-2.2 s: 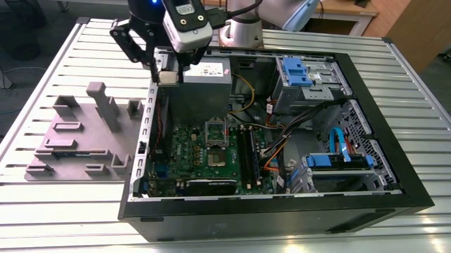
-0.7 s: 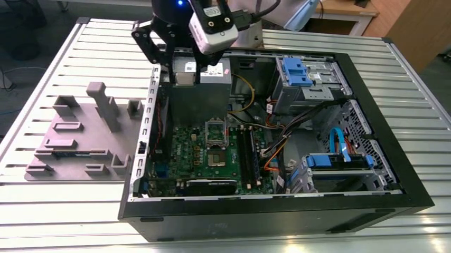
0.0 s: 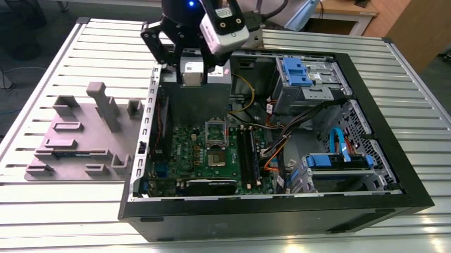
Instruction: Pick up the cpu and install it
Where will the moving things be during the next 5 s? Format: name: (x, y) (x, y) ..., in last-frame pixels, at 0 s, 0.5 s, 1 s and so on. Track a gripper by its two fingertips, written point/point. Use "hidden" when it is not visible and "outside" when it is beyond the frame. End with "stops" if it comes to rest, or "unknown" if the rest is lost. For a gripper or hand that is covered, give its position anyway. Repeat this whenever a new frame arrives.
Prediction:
silver square CPU: (192, 79) (196, 80) (202, 80) (207, 80) (211, 81) (214, 82) (215, 83) (216, 84) (217, 86) (218, 88) (217, 92)
gripper: (204, 84)/(183, 84) (209, 85)/(187, 85) (214, 85)/(192, 85) (218, 85)/(197, 85) (223, 85)/(201, 85) (227, 85)/(206, 85) (229, 85)/(208, 85) (229, 85)/(208, 85) (229, 88)/(208, 88) (229, 92)/(208, 92) (229, 96)/(208, 96)

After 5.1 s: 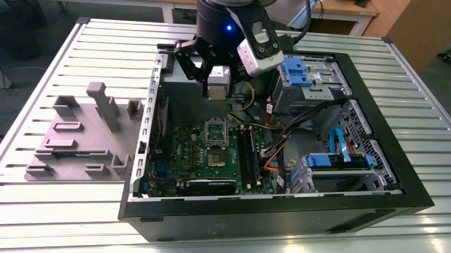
silver square CPU: (217, 93) (217, 97) (217, 101) (217, 105) (217, 109) (217, 113) (216, 117) (216, 120) (216, 124) (216, 126) (216, 129)
gripper: (229, 97)/(208, 97) (229, 100)/(208, 101) (229, 105)/(208, 105) (229, 108)/(208, 108) (228, 112)/(208, 112) (228, 116)/(208, 116) (228, 120)/(208, 120) (228, 124)/(208, 125) (228, 128)/(208, 128) (227, 129)/(208, 130) (227, 132)/(208, 133)

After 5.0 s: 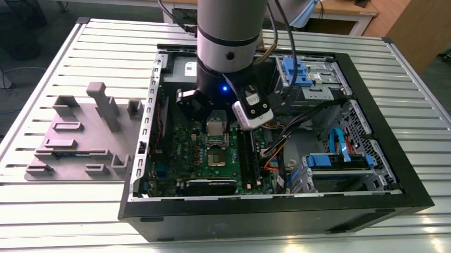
silver square CPU: (216, 129) (215, 134) (215, 140) (215, 144) (216, 148) (216, 150) (216, 152) stops
gripper: (227, 132)/(208, 133) (227, 137)/(208, 138) (227, 144)/(208, 145) (228, 149)/(209, 149) (228, 151)/(210, 151) (228, 153)/(210, 153) (228, 156)/(210, 155) stops

